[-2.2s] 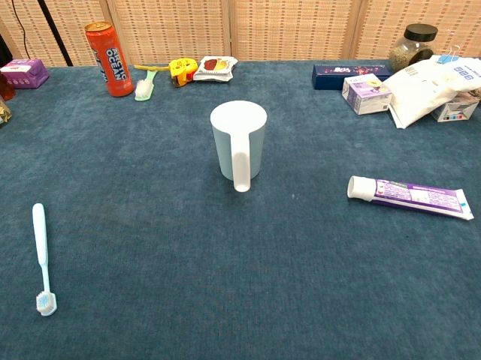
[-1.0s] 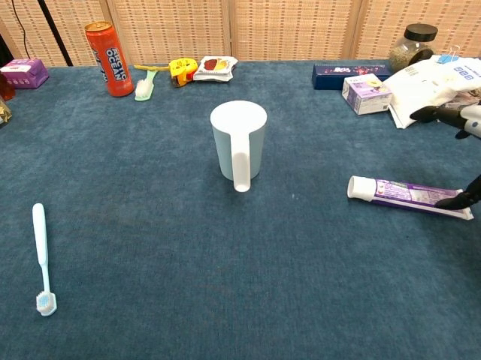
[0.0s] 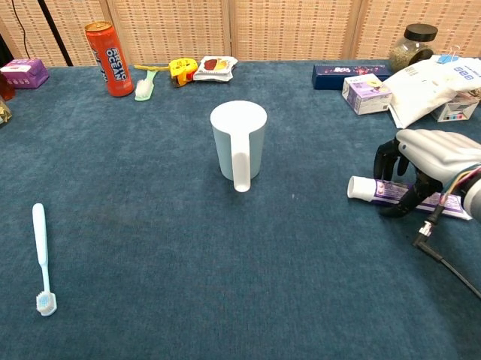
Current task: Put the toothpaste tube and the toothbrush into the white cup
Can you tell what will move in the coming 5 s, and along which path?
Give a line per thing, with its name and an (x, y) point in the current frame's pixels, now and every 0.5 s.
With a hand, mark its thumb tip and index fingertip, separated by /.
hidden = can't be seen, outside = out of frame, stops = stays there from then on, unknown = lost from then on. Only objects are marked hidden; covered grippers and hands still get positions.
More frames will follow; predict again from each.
purple and white toothpaste tube: (409, 197) (409, 198) (406, 128) (367, 42) (275, 38) (245, 46) (235, 56) (232, 74) (230, 98) (227, 115) (226, 120)
right robot hand: (381, 212)/(378, 178) (379, 205)/(384, 180) (389, 133)/(403, 94) (348, 40)/(361, 10) (255, 28)/(273, 0) (224, 37)/(245, 4) (214, 48)/(236, 15) (212, 68)/(233, 38) (216, 96)/(234, 61) (219, 109)/(228, 65) (280, 64)/(288, 25)

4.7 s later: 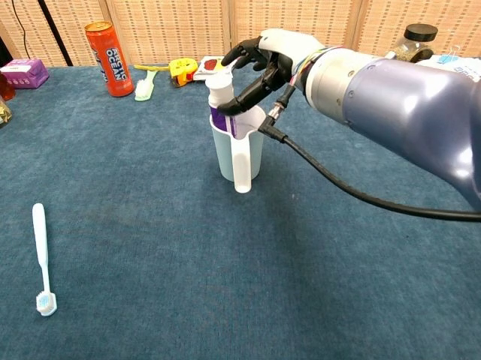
light blue toothbrush: (43, 259) (43, 259) (43, 259) (43, 259) (43, 259) (43, 259) (43, 259) (43, 259) (43, 259) (47, 262) (50, 235)
left robot hand: outside outside outside (0, 191)/(43, 148) (1, 248)/(74, 213) (23, 259)/(77, 238) (31, 259)/(76, 241) (36, 261)/(76, 244) (40, 268)/(67, 257) (44, 268)/(55, 268) (45, 246)/(56, 243)
right robot hand: (219, 110)/(223, 63) (320, 33)/(331, 0) outside outside outside outside outside outside outside outside outside

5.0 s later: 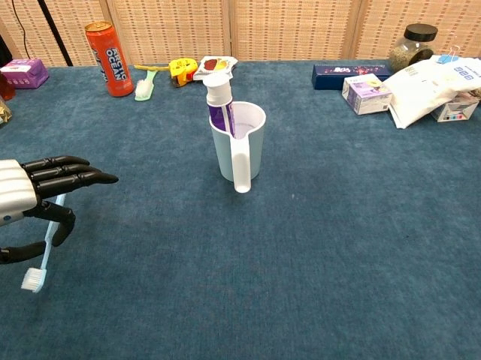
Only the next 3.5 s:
light blue toothbrush: (50, 235) (51, 164) (108, 33) (192, 3) (241, 34) (251, 78) (259, 108) (246, 110)
left robot hand: (45, 246)/(56, 243) (56, 172)/(64, 163) (100, 31)/(106, 29) (184, 0)/(193, 0) (242, 36)/(246, 28) (256, 71)/(258, 63) (255, 74)/(259, 38) (211, 15)/(217, 6)

